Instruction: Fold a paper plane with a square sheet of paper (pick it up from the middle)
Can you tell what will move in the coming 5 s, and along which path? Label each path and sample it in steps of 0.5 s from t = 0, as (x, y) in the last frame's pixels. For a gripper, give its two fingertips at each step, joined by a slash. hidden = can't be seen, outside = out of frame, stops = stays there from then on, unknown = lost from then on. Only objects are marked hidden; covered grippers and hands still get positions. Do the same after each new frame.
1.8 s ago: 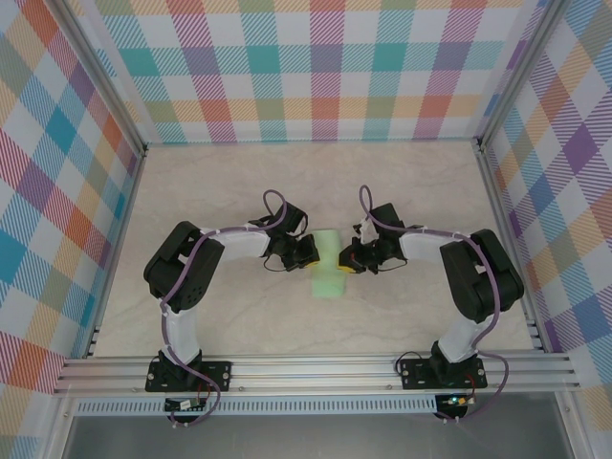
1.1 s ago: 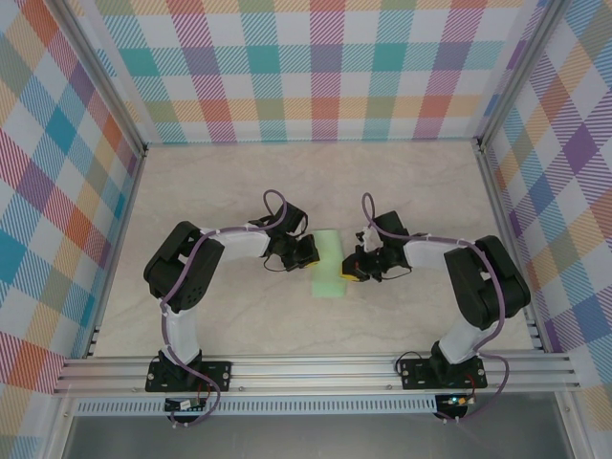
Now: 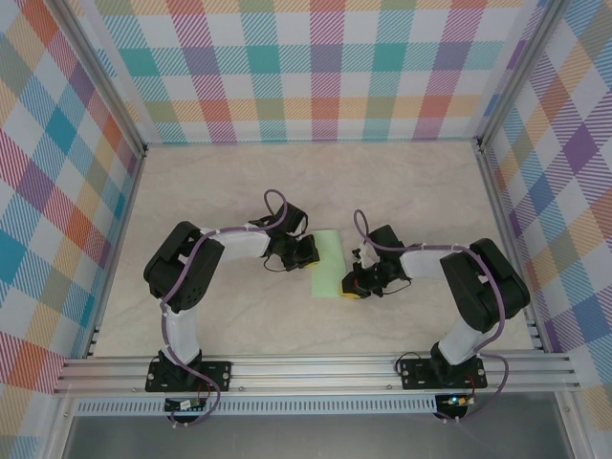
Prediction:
robot's right gripper: (341, 293)/(341, 293) (342, 290)/(342, 290) (343, 294)/(343, 294) (335, 266)/(335, 266) (338, 269)/(338, 269) (338, 259)/(338, 259) (337, 253)/(337, 253) (339, 251)/(339, 251) (337, 242)/(337, 242) stops

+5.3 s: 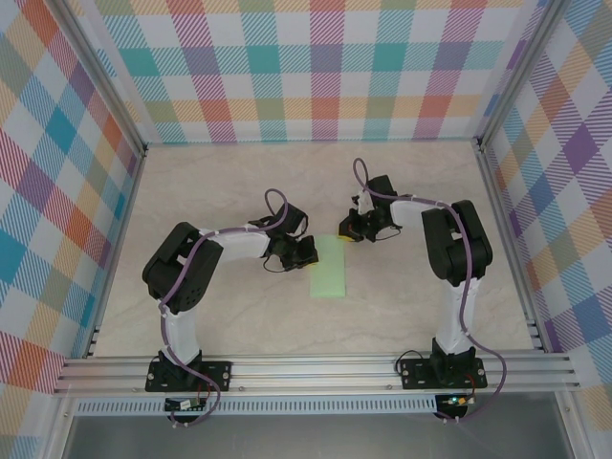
robot's right gripper: (338, 236)/(338, 236) (337, 236)/(337, 236) (338, 235)/(338, 235) (338, 256)/(338, 256) (337, 264)/(337, 264) (336, 278)/(336, 278) (336, 284)/(336, 284) (335, 288)/(335, 288) (334, 288)/(334, 288) (333, 253)/(333, 253) (340, 239)/(340, 239)

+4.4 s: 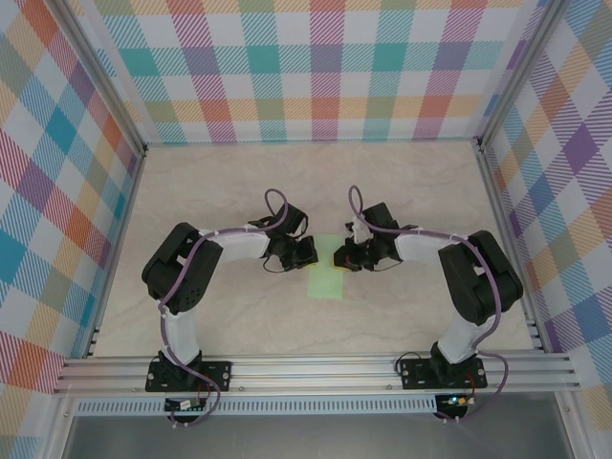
robot's left gripper: (315, 263)/(315, 263) (315, 263)/(315, 263) (315, 263)/(315, 263) (307, 260)/(312, 258) (298, 273)/(310, 267) (301, 275)/(313, 269) (304, 276)/(316, 270) (311, 274)/(319, 269) (317, 268)/(320, 266) (318, 261)/(323, 258) (322, 254)/(324, 253)
robot's right gripper: (333, 265)/(333, 265) (339, 238)/(339, 238) (341, 238)/(341, 238) (341, 241)/(346, 243) (342, 276)/(345, 277) (341, 276)/(343, 277) (342, 280)/(343, 280) (342, 280)/(343, 280) (339, 276)/(345, 279) (345, 273)/(356, 276) (345, 273)/(355, 276)

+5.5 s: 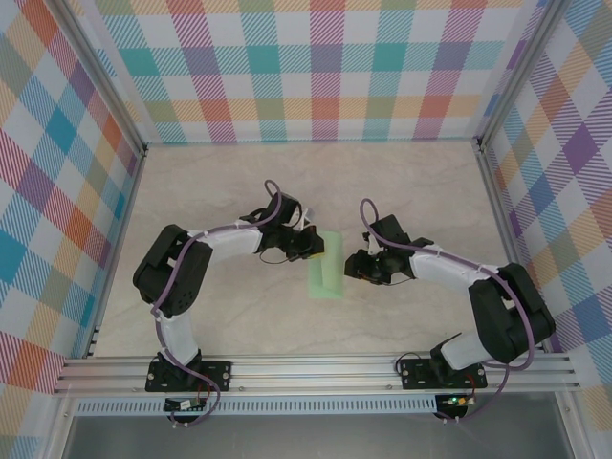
robot's left gripper: (325, 251)/(325, 251) (331, 244)/(331, 244) (330, 240)/(330, 240) (324, 256)/(324, 256) (323, 256)/(323, 256) (323, 256)/(323, 256) (323, 256)/(323, 256) (323, 256)/(323, 256) (305, 253)/(317, 251) (290, 256)/(305, 251) (299, 260)/(309, 256)
robot's right gripper: (346, 273)/(356, 276) (347, 268)/(359, 272) (349, 266)/(362, 269) (333, 272)/(349, 273) (300, 289)/(321, 283) (307, 289)/(321, 284) (311, 286)/(319, 284) (314, 285)/(317, 284) (319, 287)/(319, 287) (325, 282)/(326, 282) (331, 279)/(332, 279)

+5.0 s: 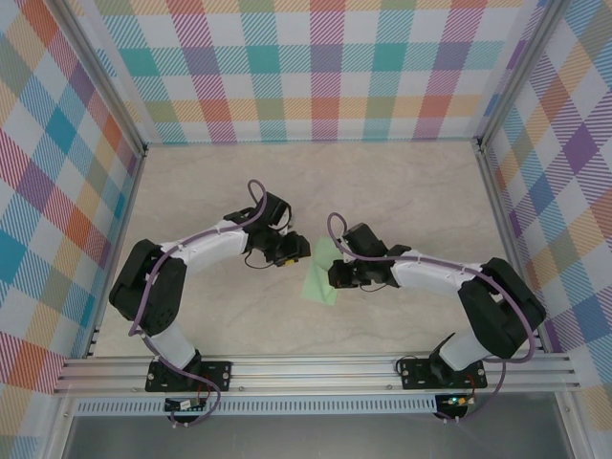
robot's left gripper: (298, 260)/(309, 256) (304, 264)/(313, 261) (308, 263)/(316, 260) (311, 266)/(318, 263) (316, 264)/(321, 262) (319, 266)/(324, 263) (323, 269)/(327, 266) (325, 272)/(329, 269) (323, 277)/(327, 274) stops
robot's right gripper: (331, 279)/(331, 279) (332, 279)/(333, 279) (334, 275)/(334, 275) (336, 276)/(337, 276) (336, 275)/(337, 274) (336, 275)/(337, 275) (336, 275)/(337, 275) (336, 275)/(337, 275) (336, 275)/(337, 275) (334, 267)/(345, 266) (327, 289)/(328, 289)

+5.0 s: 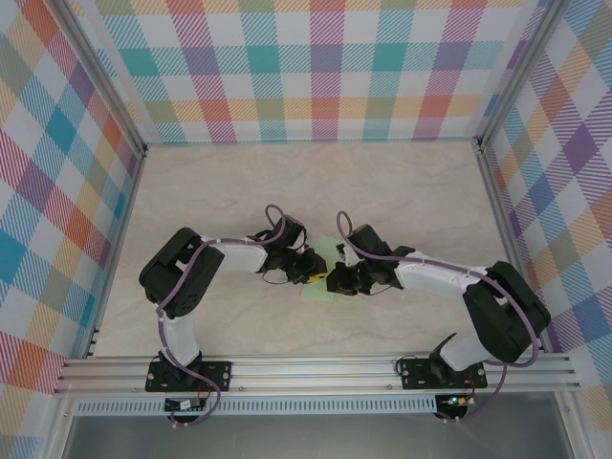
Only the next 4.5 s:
robot's right gripper: (327, 289)/(328, 289) (323, 290)/(324, 290) (327, 295)/(329, 296) (328, 297)/(329, 297) (330, 301)/(332, 301) (331, 303)/(333, 304) (329, 297)/(330, 298) stops

